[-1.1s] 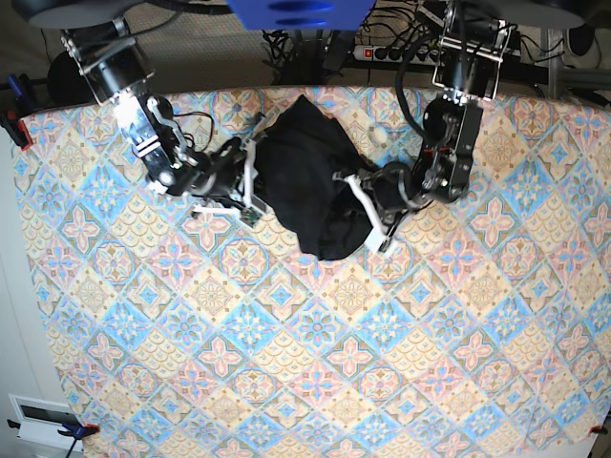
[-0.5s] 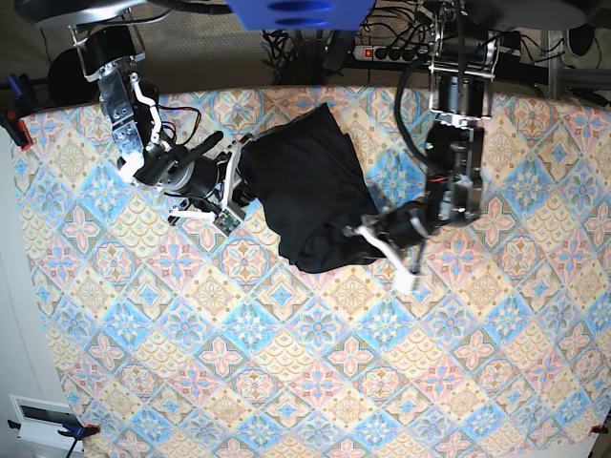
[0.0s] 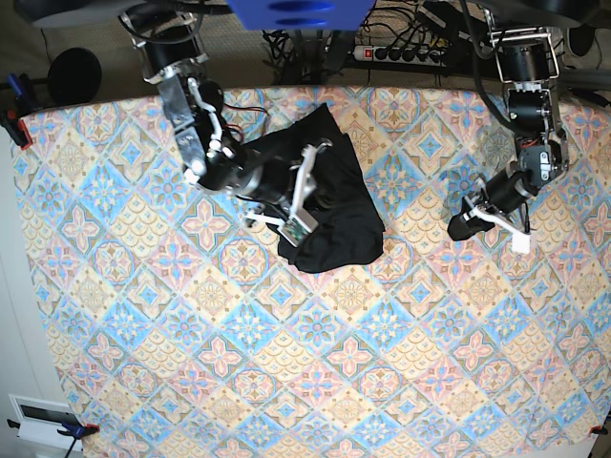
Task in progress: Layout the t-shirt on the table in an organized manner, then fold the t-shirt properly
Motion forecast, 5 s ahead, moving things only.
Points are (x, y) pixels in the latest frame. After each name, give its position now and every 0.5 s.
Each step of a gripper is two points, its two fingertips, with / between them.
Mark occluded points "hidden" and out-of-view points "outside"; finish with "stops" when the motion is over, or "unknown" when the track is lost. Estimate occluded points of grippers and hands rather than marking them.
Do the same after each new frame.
black t-shirt: (319, 191) (319, 191) (285, 197) (252, 203) (215, 204) (182, 201) (177, 210) (166, 214) (151, 218) stops
robot's left gripper: (454, 238)/(450, 240) (469, 234)/(465, 235) (468, 233)/(465, 234) (468, 234)/(465, 235) (469, 234)/(465, 235) (462, 233)/(458, 235) (462, 234)/(458, 235) (462, 234)/(458, 235) (462, 234)/(458, 235) (462, 234)/(459, 235) (496, 232)/(492, 234)
robot's right gripper: (328, 195)/(325, 198) (360, 200)/(360, 200) (374, 183)/(374, 183) (300, 215)/(300, 215) (231, 232)/(231, 232) (224, 228)/(224, 228) (238, 174)/(238, 174) (202, 165)/(202, 165) (179, 169)/(179, 169) (183, 176)/(183, 176) (185, 144)/(185, 144)

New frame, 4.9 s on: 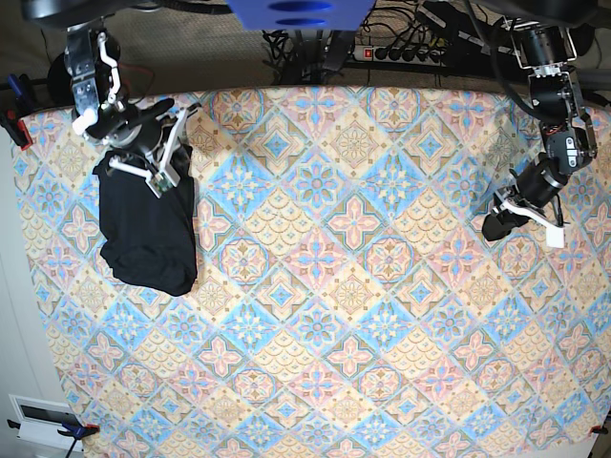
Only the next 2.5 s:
robot's left gripper: (485, 237)/(481, 239) (537, 183)/(533, 184) (555, 98)/(554, 98) (493, 40)/(492, 40) (434, 27)/(433, 27) (386, 33)/(386, 33)
robot's right gripper: (184, 157)/(184, 157) (171, 126)/(171, 126) (158, 78)/(158, 78) (157, 13)/(157, 13) (199, 9)/(199, 9) (227, 11)/(227, 11)

